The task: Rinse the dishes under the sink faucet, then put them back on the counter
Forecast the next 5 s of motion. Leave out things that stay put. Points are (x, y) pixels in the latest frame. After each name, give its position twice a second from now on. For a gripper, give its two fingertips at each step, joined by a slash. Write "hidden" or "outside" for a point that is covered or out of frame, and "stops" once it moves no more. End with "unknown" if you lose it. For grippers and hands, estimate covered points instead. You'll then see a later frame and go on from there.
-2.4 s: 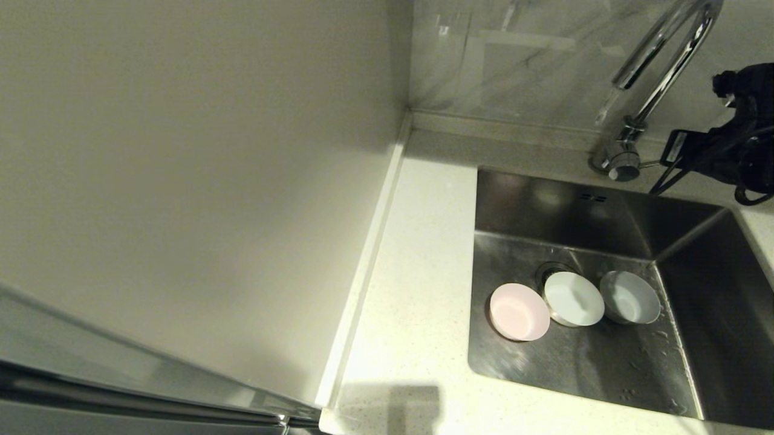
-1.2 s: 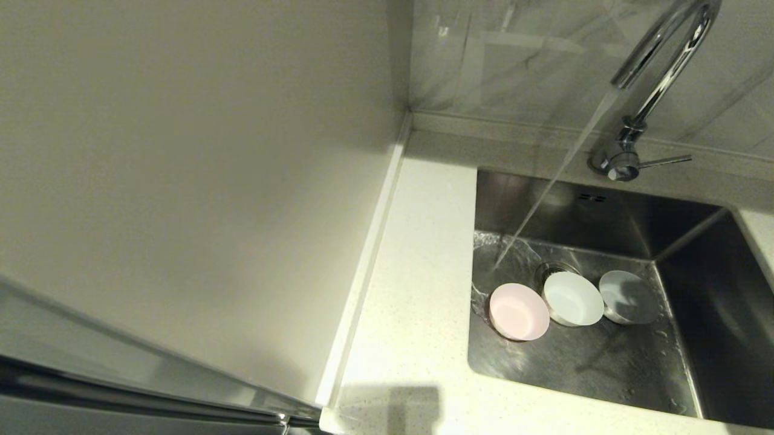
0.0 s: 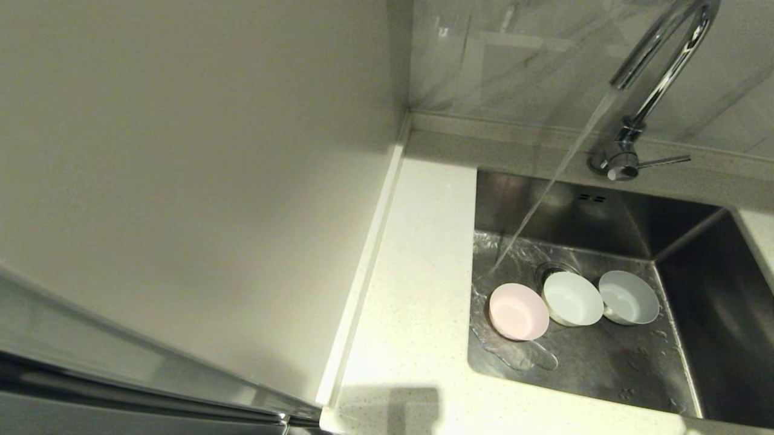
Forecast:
robot's right gripper: outside (616, 164)/(617, 164) outside outside outside outside outside stops

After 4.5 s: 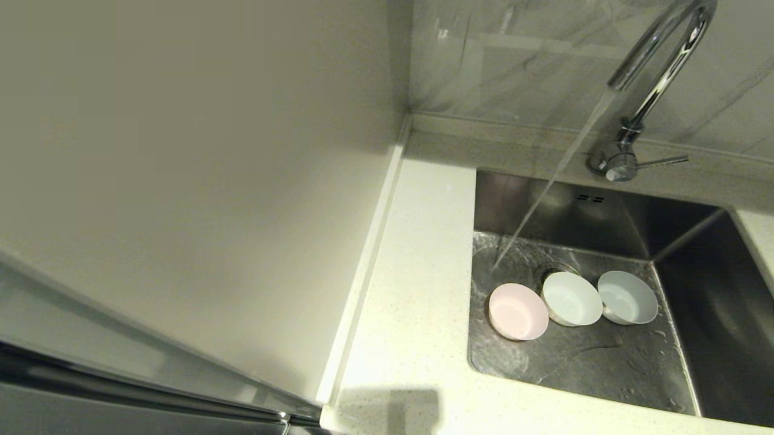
robot's right gripper: outside outside outside outside outside outside outside outside (768, 181)/(768, 182) (726, 175)/(726, 176) (695, 182)/(695, 183)

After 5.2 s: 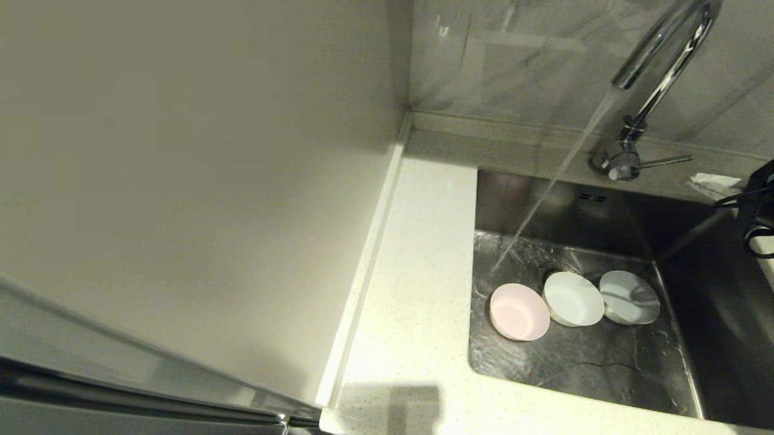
robot's right gripper: (692, 181)/(692, 182) (695, 161)/(694, 163) (689, 161)/(688, 162) (688, 149)/(687, 150) (715, 157)/(715, 158) outside outside outside (730, 315)/(731, 317) (766, 311)/(768, 311) (651, 280)/(689, 278)

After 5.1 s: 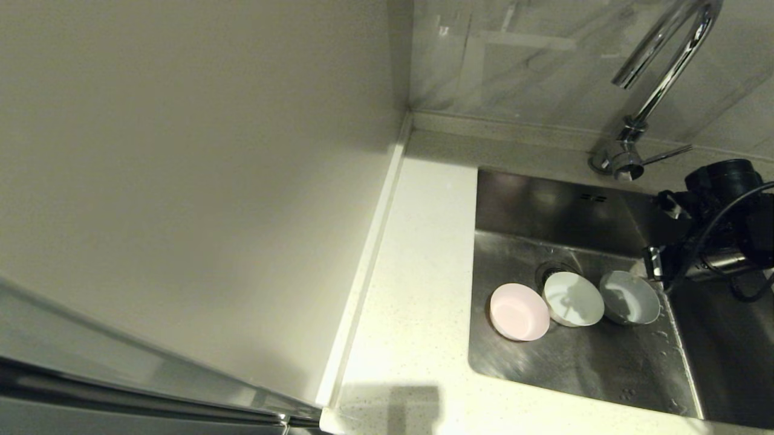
blue-gray bowl: (629, 297) (629, 297) (629, 297) (631, 299) (640, 302) (666, 298) (669, 262) (672, 240) (709, 218) (740, 151) (772, 92)
robot's right gripper: (636, 272)/(679, 272) (614, 277)/(664, 285) (591, 266)/(638, 279) (592, 273)/(633, 285) (609, 285)/(611, 286) (626, 283)/(628, 283) (648, 236)/(649, 237) (658, 129)/(658, 131) (678, 174)/(678, 176) (733, 106)/(732, 108) outside

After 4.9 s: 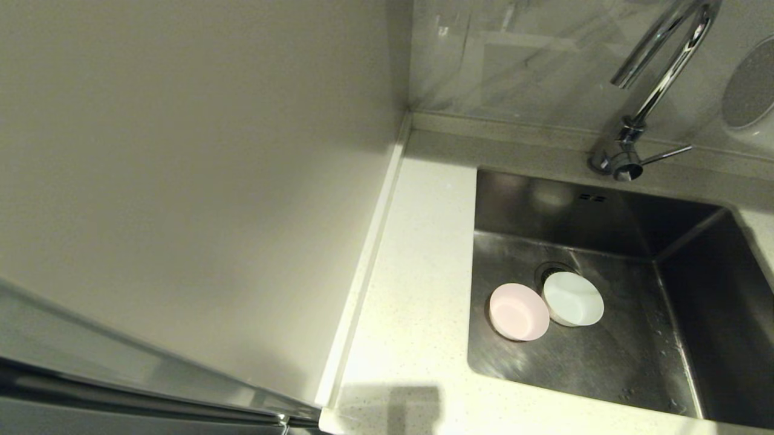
blue-gray bowl: (772, 92) hidden hidden hidden hidden hidden hidden (769, 193) stops
robot's right gripper: outside outside outside outside (768, 201)/(770, 200) (760, 178)/(762, 178) (742, 191)/(765, 186) (745, 170)/outside (690, 229)/(752, 224) (613, 284)/(665, 288) (585, 297)/(636, 306)

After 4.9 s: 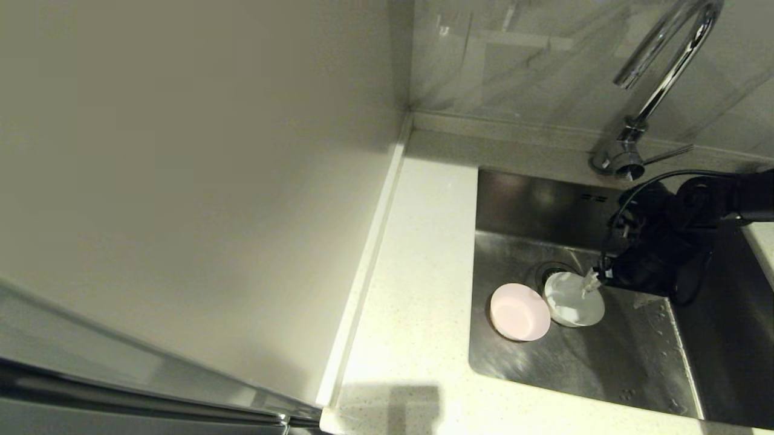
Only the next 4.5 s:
white bowl: (573, 298) (573, 298) (573, 298) (586, 297) (605, 293) (687, 260) hidden hidden hidden hidden
robot's right gripper: (586, 291)/(636, 301) (580, 302)/(629, 309) (577, 306)/(619, 312) (598, 313)/(599, 313) (634, 303)/(635, 303) (720, 276)/(721, 276) outside outside stops

